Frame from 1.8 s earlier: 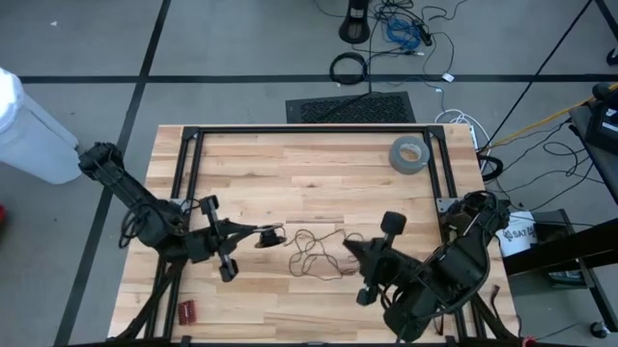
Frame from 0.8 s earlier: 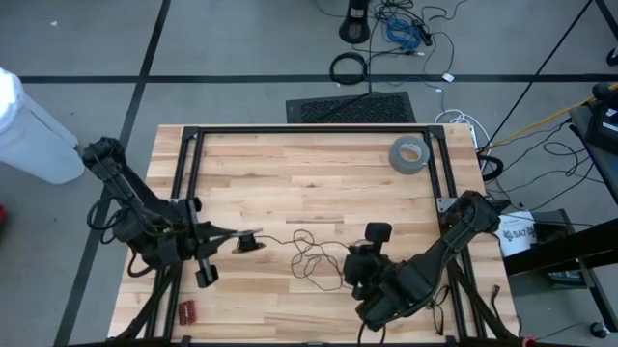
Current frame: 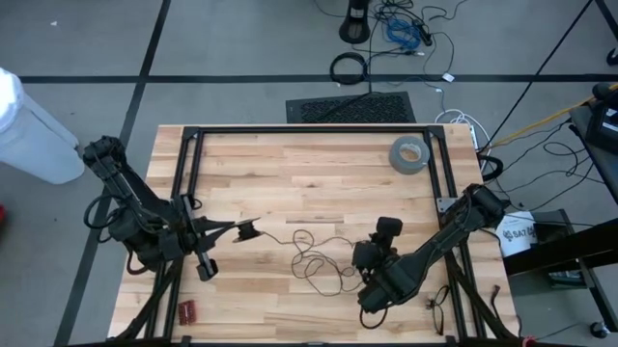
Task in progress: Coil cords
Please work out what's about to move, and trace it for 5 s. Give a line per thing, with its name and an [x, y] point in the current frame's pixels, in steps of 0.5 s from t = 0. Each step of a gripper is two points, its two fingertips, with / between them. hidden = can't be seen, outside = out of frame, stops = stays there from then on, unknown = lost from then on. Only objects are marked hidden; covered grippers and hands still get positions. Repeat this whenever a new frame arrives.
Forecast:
black wire spool: [247, 230] [248, 229] [249, 231] [257, 248] [264, 266] [269, 272] [273, 278] [272, 280] [272, 284] [271, 286] [276, 281]
robot's left gripper: [235, 224]/[235, 224] [236, 224]/[236, 224] [237, 226]/[237, 226] [248, 247]/[248, 247] [253, 264]/[253, 264] [259, 268]/[259, 268] [263, 273]/[263, 273] [262, 275]/[262, 275] stops
robot's right gripper: [369, 241]/[371, 235] [352, 265]/[353, 257] [307, 273]/[308, 265] [291, 285]/[290, 276] [296, 275]/[295, 269] [291, 277]/[290, 272] [285, 278]/[284, 273] [284, 277]/[283, 269] [281, 280]/[280, 275] [277, 284]/[277, 279] [277, 282]/[277, 282]

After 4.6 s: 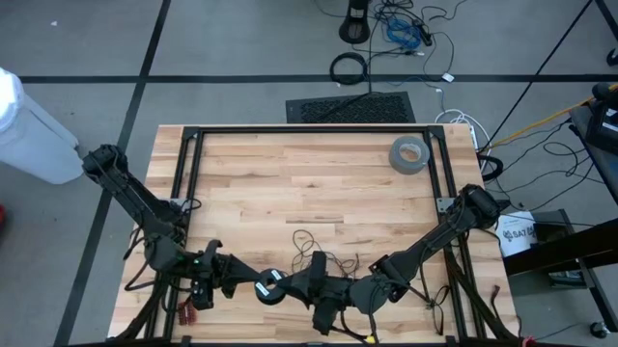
black wire spool: [270, 286] [277, 279] [285, 272] [292, 265] [307, 277] [322, 289] stops
robot's left gripper: [262, 279]/[262, 279] [262, 279]/[262, 279] [260, 275]/[261, 279] [258, 270]/[259, 278] [260, 279]/[259, 288] [293, 277]/[291, 287] [328, 295]/[326, 305] [331, 282]/[329, 294] [327, 291]/[325, 303] [330, 276]/[330, 288] [324, 279]/[323, 291]
robot's right gripper: [277, 284]/[276, 280] [277, 282]/[277, 282] [283, 276]/[283, 276] [301, 265]/[301, 265] [326, 278]/[326, 278] [333, 286]/[333, 286] [334, 288]/[334, 288] [334, 288]/[334, 288] stops

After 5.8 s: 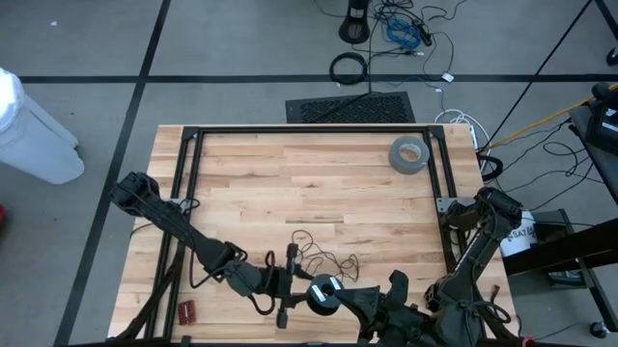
robot's left gripper: [325, 283]/[323, 296] [328, 281]/[326, 293] [327, 283]/[326, 296] [332, 283]/[331, 296] [333, 282]/[331, 294] [332, 282]/[331, 294] [329, 284]/[328, 296] [329, 285]/[328, 296] [329, 290]/[329, 290] [328, 294]/[328, 294] [317, 277]/[317, 277]

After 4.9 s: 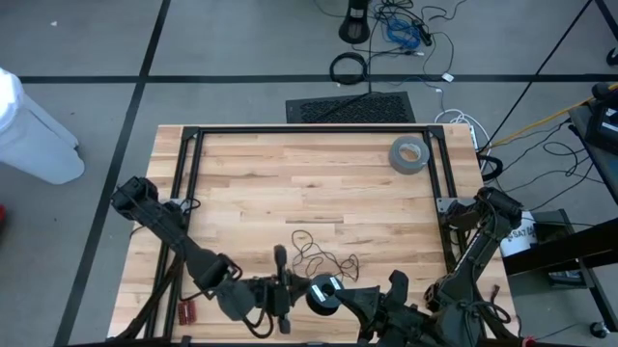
thin black cord: [321, 259] [313, 263] [306, 268] [301, 271] stops
robot's left gripper: [320, 282]/[320, 282] [298, 272]/[298, 272] [279, 288]/[279, 288] [264, 309]/[264, 309] [258, 342]/[258, 342] [276, 322]/[276, 324] [303, 299]/[303, 311] [312, 287]/[311, 300] [309, 290]/[309, 303] [309, 294]/[308, 301] [300, 301]/[300, 302]

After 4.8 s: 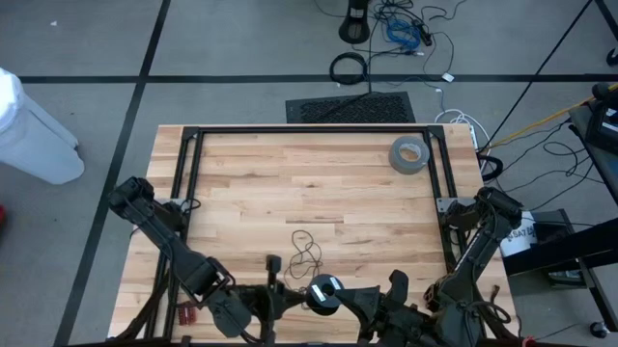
black wire spool: [324, 294] [324, 294] [324, 294] [323, 292] [321, 287] [323, 289] [332, 299] [341, 308] [354, 322] [356, 325] [348, 317]
thin black cord: [302, 272] [301, 273] [298, 281] [297, 290] [300, 292] [303, 292] [304, 291] [305, 290] [306, 287] [301, 287] [291, 290]
robot's left gripper: [307, 298]/[307, 298] [290, 304]/[290, 305] [269, 335]/[269, 336] outside outside outside outside [349, 327]/[349, 327] [329, 286]/[329, 287] [288, 281]/[288, 282] [245, 295]/[245, 296]
robot's right gripper: [336, 292]/[336, 292] [336, 292]/[336, 292] [336, 291]/[336, 291] [333, 287]/[333, 287] [332, 284]/[332, 284] [336, 287]/[336, 287] [342, 294]/[342, 294] [353, 304]/[353, 304] [368, 318]/[368, 318] [371, 320]/[371, 320] [361, 314]/[361, 314]

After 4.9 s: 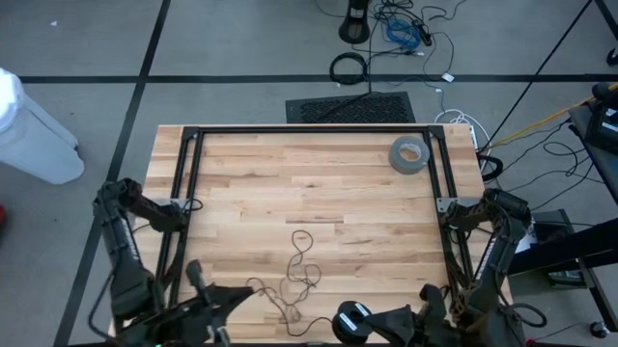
black wire spool: [352, 323] [332, 294] [330, 291] [327, 287] [317, 251] [307, 214] [322, 235] [337, 257] [352, 278] [363, 301] [371, 309]
thin black cord: [293, 289] [284, 294] [298, 292] [298, 293] [298, 291] [297, 289] [304, 289] [311, 289] [316, 289] [314, 286] [309, 282]
robot's left gripper: [251, 290]/[252, 291] [241, 324]/[242, 325] outside outside outside outside outside [334, 300]/[334, 301] [326, 268]/[326, 268] [309, 237]/[309, 237] [289, 249]/[289, 249]
robot's right gripper: [365, 318]/[365, 318] [345, 292]/[345, 292] [342, 287]/[342, 287] [339, 284]/[339, 284] [337, 280]/[337, 280] [318, 214]/[318, 214] [336, 156]/[336, 156] [353, 208]/[353, 208] [368, 274]/[368, 274] [387, 315]/[387, 315] [383, 301]/[383, 301]

